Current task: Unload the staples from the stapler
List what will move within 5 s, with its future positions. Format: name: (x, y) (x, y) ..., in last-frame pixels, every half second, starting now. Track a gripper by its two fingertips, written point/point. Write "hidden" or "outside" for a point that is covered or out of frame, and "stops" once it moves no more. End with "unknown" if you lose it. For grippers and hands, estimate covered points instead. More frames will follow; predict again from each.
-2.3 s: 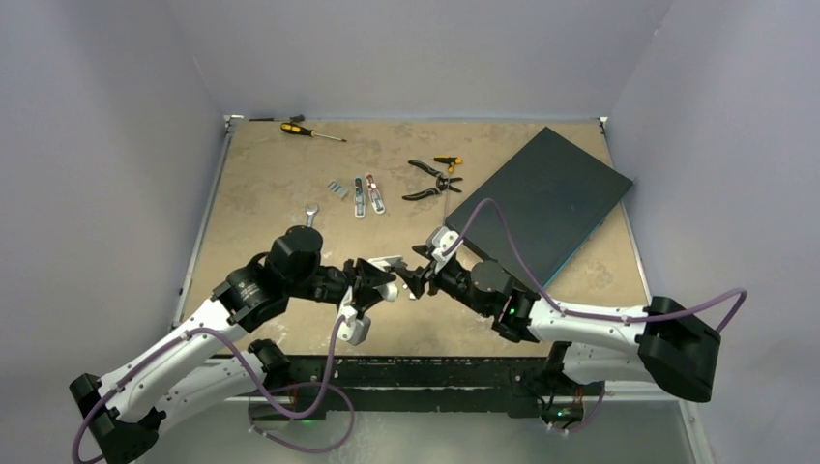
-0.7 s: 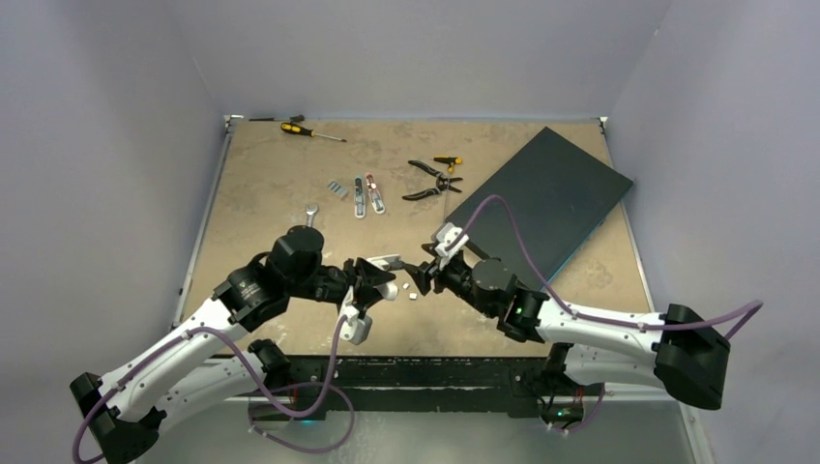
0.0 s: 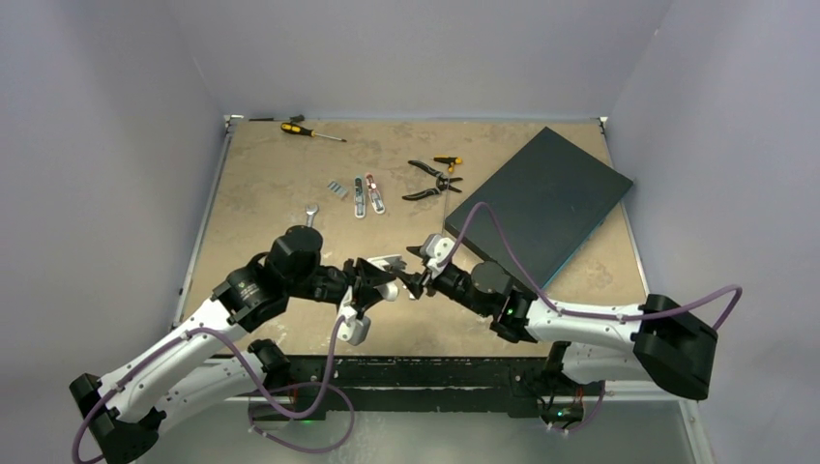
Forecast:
white stapler: (382, 274) (378, 276) (380, 279) (383, 283) (382, 283) (381, 282) (381, 282) (384, 285) (388, 292) (388, 300) (387, 307)
left gripper: (396, 277)/(383, 297) (395, 278)/(383, 300) (400, 281)/(388, 302) (404, 283)/(392, 305) (404, 283)/(391, 306) (401, 282)/(389, 304) (401, 283)/(389, 305) (405, 289)/(388, 312) (404, 301)/(381, 322) (399, 312)/(375, 329) (395, 323)/(370, 336)
right gripper: (406, 247)/(391, 269) (406, 245)/(392, 267) (401, 248)/(391, 273) (397, 253)/(391, 281) (395, 254)/(388, 279) (398, 253)/(385, 273) (418, 258)/(401, 279) (430, 268)/(419, 309) (427, 259)/(413, 297) (429, 258)/(416, 296) (432, 258)/(419, 295)

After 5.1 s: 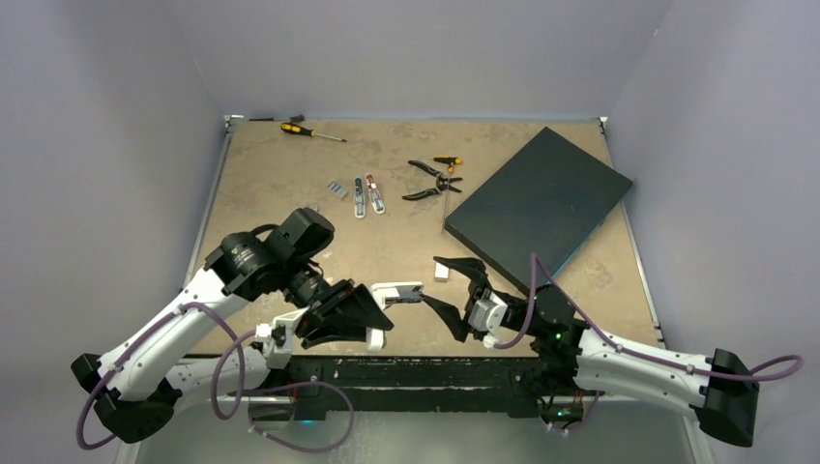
white stapler: (387, 309) (381, 295) (375, 284) (366, 262) (357, 235) (360, 233) (369, 256) (370, 262) (372, 265) (376, 262) (377, 260)
left gripper: (393, 326)/(369, 338) (392, 309)/(368, 325) (390, 295)/(369, 312) (383, 263)/(373, 281) (368, 221)/(376, 239) (357, 213)/(375, 232) (373, 239)/(381, 262) (376, 247)/(378, 270) (381, 243)/(377, 275) (382, 236)/(382, 277) (371, 248)/(376, 270)
right gripper: (433, 258)/(420, 295) (432, 256)/(418, 292) (429, 257)/(417, 292) (428, 253)/(415, 288) (426, 246)/(410, 282) (406, 245)/(393, 288) (384, 237)/(372, 279) (373, 251)/(360, 281) (374, 260)/(364, 278) (376, 256)/(370, 274) (379, 251)/(372, 271)

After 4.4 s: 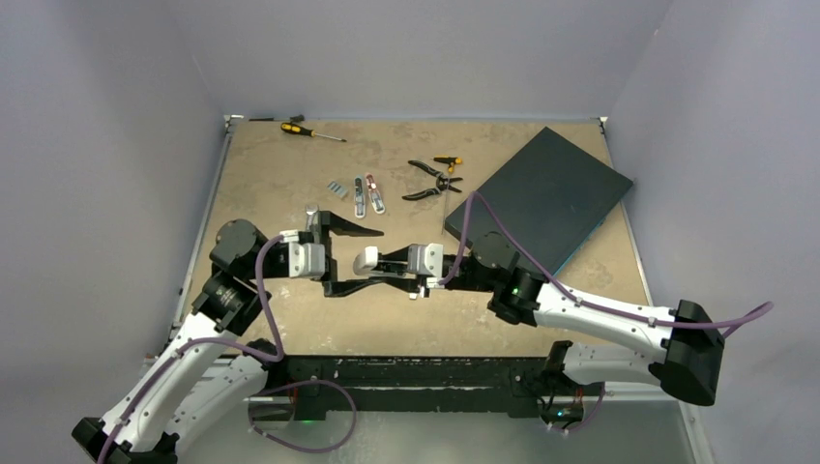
white stapler: (375, 263) (378, 259) (374, 265) (371, 271) (368, 273) (364, 275) (363, 275) stops
left gripper: (384, 233)/(383, 279) (370, 247)/(375, 269) (375, 253)/(377, 274) (379, 258)/(377, 279) (377, 262)/(374, 281) (376, 265)/(371, 283) stops
right gripper: (375, 256)/(370, 276) (377, 253)/(370, 269) (388, 243)/(379, 277) (398, 236)/(385, 282) (399, 236)/(384, 277) (401, 237)/(382, 272) (394, 232)/(378, 269) (387, 230)/(373, 267) (386, 232)/(372, 266) (391, 235)/(374, 265) (396, 239)/(377, 264)

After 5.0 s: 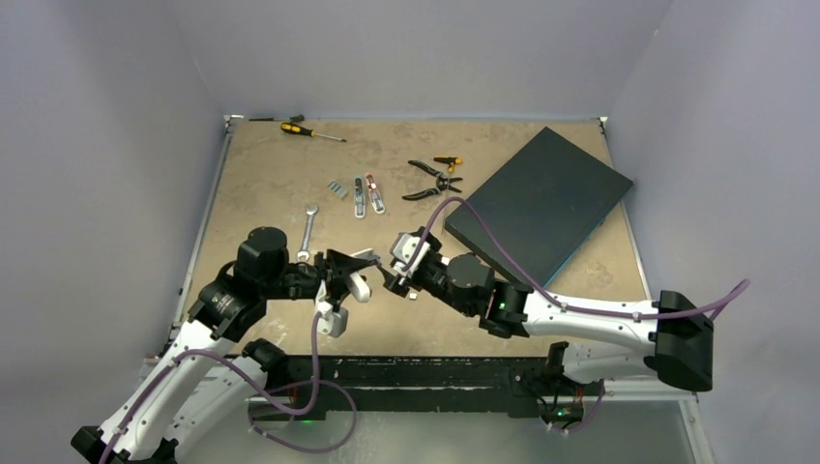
white stapler: (359, 270) (361, 272) (362, 274) (364, 276) (363, 276) (363, 276) (363, 271) (372, 260) (378, 284) (383, 289) (389, 269)
left gripper: (373, 261)/(366, 278) (374, 263)/(365, 281) (376, 264)/(364, 285) (377, 265)/(363, 287) (377, 265)/(363, 287) (377, 265)/(363, 287) (376, 262)/(363, 284) (380, 250)/(380, 269) (387, 274)/(382, 294) (385, 272)/(383, 302) (378, 248)/(375, 295)
right gripper: (396, 240)/(377, 264) (404, 243)/(384, 267) (412, 246)/(390, 269) (418, 249)/(395, 272) (414, 248)/(391, 276) (419, 243)/(397, 273) (429, 239)/(402, 257) (423, 247)/(400, 283) (399, 272)/(391, 302) (389, 277)/(384, 293) (392, 264)/(386, 275)

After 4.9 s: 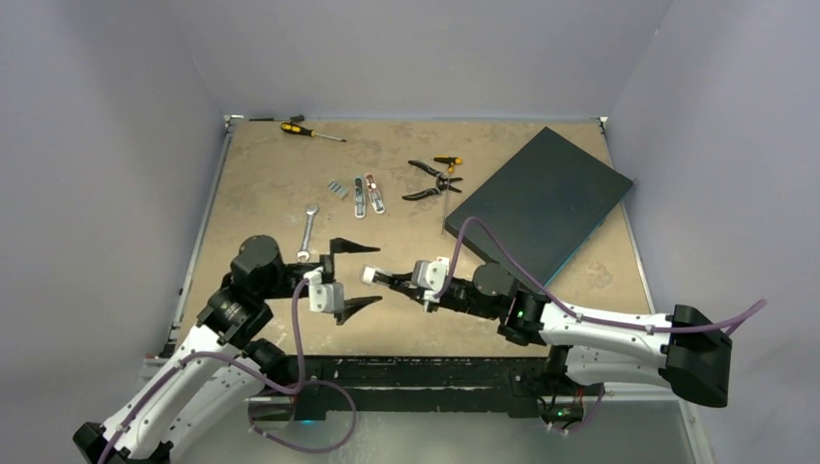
white stapler: (388, 281) (398, 188) (390, 181) (387, 187) stops
left gripper: (381, 249)/(382, 297) (363, 245)/(331, 278) (335, 212)/(271, 212) (328, 210)/(262, 213) (328, 210)/(262, 213) (329, 210)/(263, 213) (329, 210)/(263, 213) (292, 208)/(222, 225) (295, 206)/(225, 223) stops
right gripper: (389, 273)/(384, 285) (409, 197)/(400, 209) (396, 187)/(386, 191) (393, 191)/(382, 195) (410, 215)/(391, 221) (440, 247)/(415, 250) (421, 261)/(398, 267) (356, 219)/(337, 230) (345, 211)/(331, 223) (348, 188)/(333, 197) (348, 194)/(335, 203)

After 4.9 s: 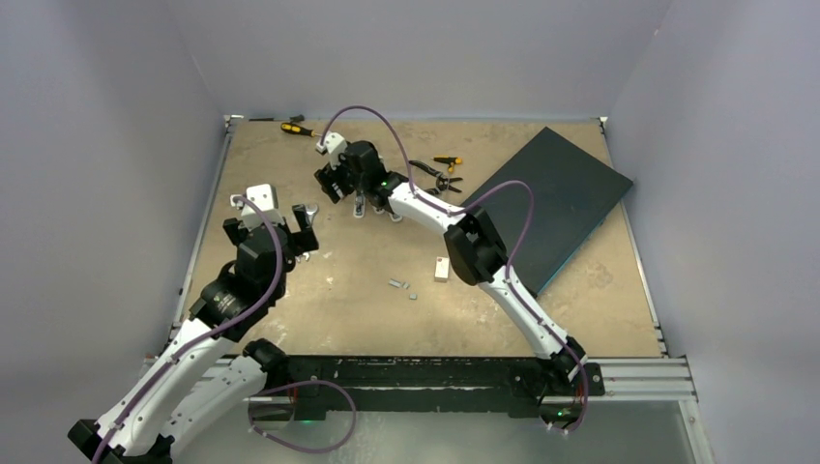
small tray of staples: (338, 190) (338, 190) hidden (338, 194) hidden hidden (339, 197) (352, 208) (363, 274) (367, 291) (370, 304)
right gripper: (348, 194)/(336, 203) (344, 197)/(330, 207) (340, 201)/(326, 211) (347, 200)/(334, 210) (350, 202)/(339, 211) (346, 204)/(340, 209) (343, 198)/(335, 203) (354, 207)/(348, 213) (360, 264)/(358, 278) (365, 283)/(365, 299) (371, 296)/(371, 313)

